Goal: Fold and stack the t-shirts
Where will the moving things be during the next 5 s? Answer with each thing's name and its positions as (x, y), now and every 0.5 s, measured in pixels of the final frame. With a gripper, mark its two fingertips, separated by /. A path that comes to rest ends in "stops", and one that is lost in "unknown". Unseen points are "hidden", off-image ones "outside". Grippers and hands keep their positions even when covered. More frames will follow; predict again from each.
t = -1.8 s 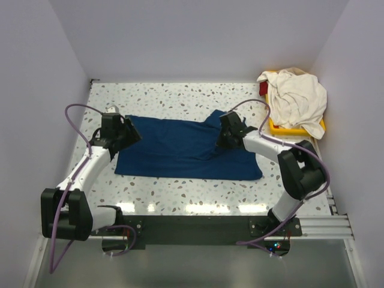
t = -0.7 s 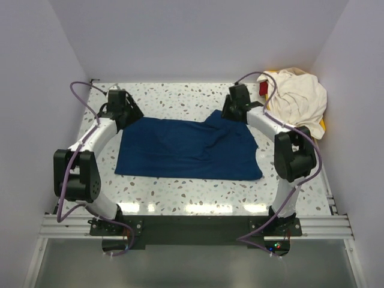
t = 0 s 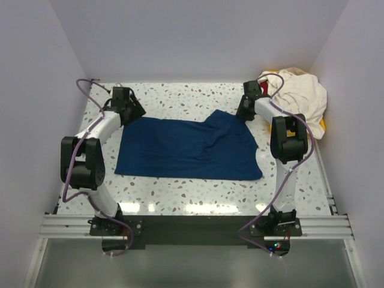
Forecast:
robot's left gripper: (133, 120)/(144, 113) (133, 121)/(144, 113) (133, 121)/(144, 114) (133, 122)/(143, 115) (131, 123)/(141, 116) (129, 119)/(138, 112) (128, 113)/(134, 107) (128, 115)/(132, 111) (127, 115)/(132, 110) (125, 114)/(129, 110) (126, 114)/(128, 112)
robot's right gripper: (239, 117)/(245, 119) (242, 118)/(247, 120) (244, 118)/(251, 120) (245, 119)/(248, 120) (243, 113)/(243, 113) (238, 97)/(238, 97) (236, 87)/(236, 87) (236, 86)/(236, 86) (236, 86)/(236, 86) (236, 87)/(236, 87) (236, 90)/(236, 90)

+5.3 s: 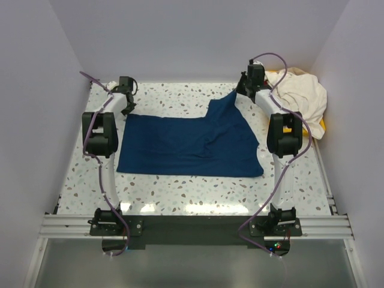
navy blue t-shirt: (191, 143) (191, 142) (191, 143) (190, 146) (191, 150) stops
robot's left gripper: (127, 113)/(127, 113) (128, 110)/(128, 110) (122, 110)/(122, 110) (121, 118)/(121, 118) (121, 125)/(121, 125) (117, 126)/(117, 126) (118, 140)/(118, 140) (117, 137)/(117, 137) (112, 154)/(123, 141) (125, 150)/(128, 146) (127, 161)/(128, 160)
robot's right gripper: (237, 88)/(237, 88) (242, 83)/(242, 83) (249, 95)/(249, 95) (256, 118)/(256, 118) (258, 132)/(258, 132) (259, 136)/(259, 136) (257, 152)/(257, 152) (259, 149)/(259, 149) (252, 156)/(259, 159) (240, 135)/(247, 138) (227, 139)/(235, 141)

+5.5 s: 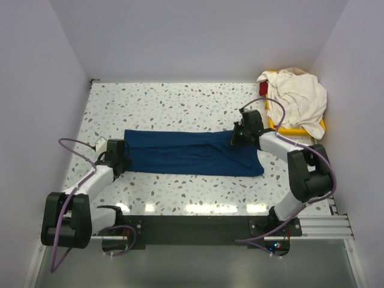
navy blue t-shirt: (191, 152) (191, 152) (191, 155) (191, 155) (190, 152) (186, 148) (189, 147) (190, 147) (192, 148) (199, 149) (199, 149)
robot's left gripper: (125, 164)/(127, 163) (125, 164)/(126, 163) (124, 165)/(127, 162) (138, 146)/(142, 143) (148, 158)/(151, 156) (171, 174)/(174, 173) (188, 150)/(195, 149) (169, 158)/(173, 157) (183, 172)/(186, 171) (177, 151)/(183, 149) (174, 100)/(180, 98)
robot's right gripper: (228, 143)/(228, 143) (216, 160)/(216, 160) (213, 164)/(220, 164) (223, 158)/(232, 159) (224, 153)/(232, 155) (206, 115)/(216, 115) (205, 108)/(219, 107) (211, 121)/(215, 121) (209, 120)/(211, 120) (206, 116)/(213, 116) (202, 120)/(209, 120)

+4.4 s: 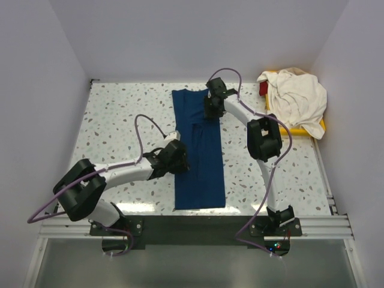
navy blue t-shirt: (199, 149) (199, 149) (198, 149) (197, 147) (197, 146) (197, 146) (197, 146) (197, 146) (197, 146) (197, 151) (196, 139)
robot's left gripper: (183, 167)/(189, 166) (173, 105)/(180, 103) (176, 99)/(181, 98) (175, 97)/(182, 96) (170, 85)/(183, 83) (161, 104)/(172, 101) (159, 168)/(168, 167) (168, 194)/(176, 193) (173, 200)/(177, 200) (175, 209)/(175, 209) (191, 169)/(191, 169)
robot's right gripper: (206, 118)/(212, 117) (207, 114)/(214, 114) (193, 145)/(199, 144) (184, 164)/(191, 162) (196, 161)/(204, 159) (216, 170)/(224, 170) (221, 193)/(228, 193) (219, 201)/(226, 202) (218, 203)/(222, 203) (220, 209)/(220, 209) (202, 178)/(202, 178)

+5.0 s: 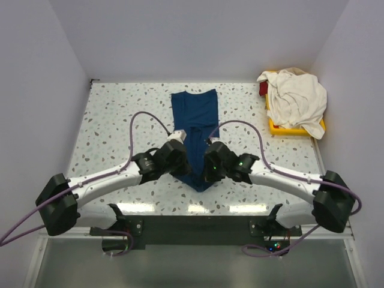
navy blue t-shirt: (196, 139) (196, 132) (196, 129) (196, 128) (197, 127) (197, 127) (197, 127) (196, 129) (194, 139) (187, 146) (186, 146)
robot's left gripper: (191, 169)/(191, 169) (180, 142)/(180, 142) (179, 130)/(179, 130) (177, 128)/(177, 128) (172, 126)/(181, 123) (187, 123)/(188, 123) (189, 125)/(190, 124) (188, 125)/(188, 125) (182, 137)/(182, 137) (178, 142)/(178, 142) (178, 120)/(182, 119)
robot's right gripper: (202, 178)/(202, 178) (203, 141)/(203, 141) (212, 133)/(212, 133) (215, 129)/(215, 129) (213, 126)/(220, 128) (203, 125)/(207, 125) (198, 127)/(200, 127) (200, 128)/(202, 128) (201, 144)/(204, 145) (191, 158)/(195, 160) (200, 130)/(204, 131)

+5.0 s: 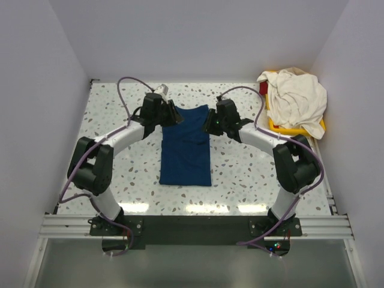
robot's left gripper: (178, 120)/(183, 119) (171, 142)/(172, 142) (170, 143)/(170, 143) (167, 148)/(167, 148) (168, 146)/(168, 146) (172, 139)/(172, 139) (175, 144)/(175, 144) (165, 136)/(172, 133) (158, 172)/(167, 169) (161, 182)/(168, 180) (162, 181)/(167, 180)
robot's right gripper: (201, 130)/(205, 131) (204, 143)/(210, 143) (205, 146)/(208, 146) (210, 143)/(210, 143) (215, 147)/(219, 147) (195, 141)/(198, 140) (200, 145)/(203, 145) (206, 135)/(210, 136) (214, 181)/(220, 183) (213, 187)/(218, 189) (210, 184)/(215, 187)

